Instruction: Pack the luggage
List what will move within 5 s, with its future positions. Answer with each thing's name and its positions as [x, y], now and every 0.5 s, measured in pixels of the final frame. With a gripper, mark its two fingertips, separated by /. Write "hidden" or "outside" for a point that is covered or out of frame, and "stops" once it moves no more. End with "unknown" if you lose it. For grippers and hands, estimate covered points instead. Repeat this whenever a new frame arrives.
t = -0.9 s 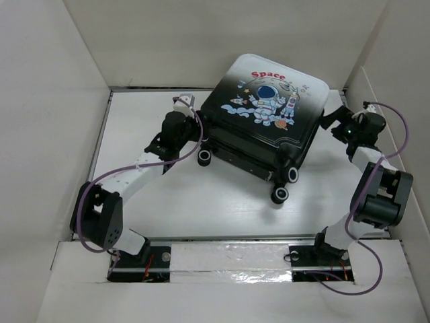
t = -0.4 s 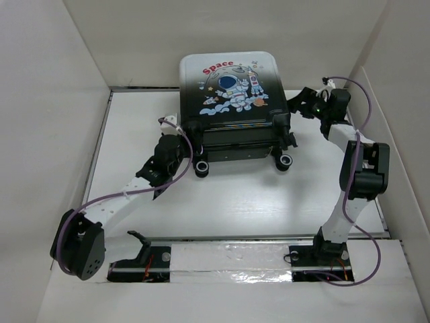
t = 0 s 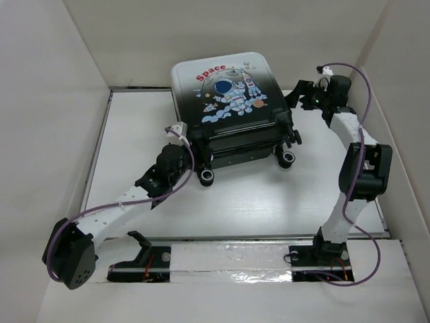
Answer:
black suitcase with astronaut print: [232, 112] [237, 114] [240, 115] [240, 115] [240, 116] [240, 116] [248, 116] [254, 113] [252, 111] [250, 114] [249, 115]
robot's left gripper: [200, 150]/[213, 150] [213, 155]/[225, 154] [215, 156]/[226, 155] [216, 157]/[227, 156] [217, 159]/[228, 159] [218, 160]/[228, 160] [224, 158]/[234, 157] [234, 155]/[243, 154] [217, 144]/[225, 140] [220, 155]/[228, 153] [222, 156]/[229, 154]
robot's right gripper: [283, 99]/[298, 99] [272, 147]/[272, 147] [283, 162]/[289, 161] [279, 152]/[287, 150] [281, 150]/[288, 149] [283, 147]/[283, 147] [252, 162]/[252, 162] [222, 170]/[222, 170] [196, 159]/[202, 158] [210, 209]/[224, 198] [225, 165]/[245, 153]

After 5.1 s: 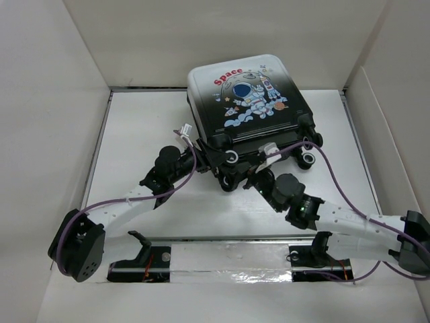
black suitcase with astronaut print: [249, 115] [249, 115] [249, 115] [249, 115] [249, 115] [249, 115] [249, 115] [249, 116] [246, 121] [245, 122] [241, 124]
robot's left gripper: [223, 157]/[230, 155] [225, 159]/[231, 157] [224, 159]/[230, 156] [204, 156]/[213, 154] [209, 181]/[213, 181] [213, 169]/[221, 169] [217, 167]/[220, 167] [208, 166]/[211, 166] [199, 163]/[201, 163] [190, 161]/[197, 158] [153, 151]/[169, 140]
robot's right gripper: [223, 166]/[244, 154] [219, 166]/[240, 155] [219, 159]/[232, 152] [219, 159]/[232, 152] [219, 159]/[231, 151] [218, 159]/[230, 152] [217, 160]/[229, 152] [219, 161]/[231, 153] [223, 171]/[234, 162] [222, 174]/[233, 164] [197, 176]/[210, 163]

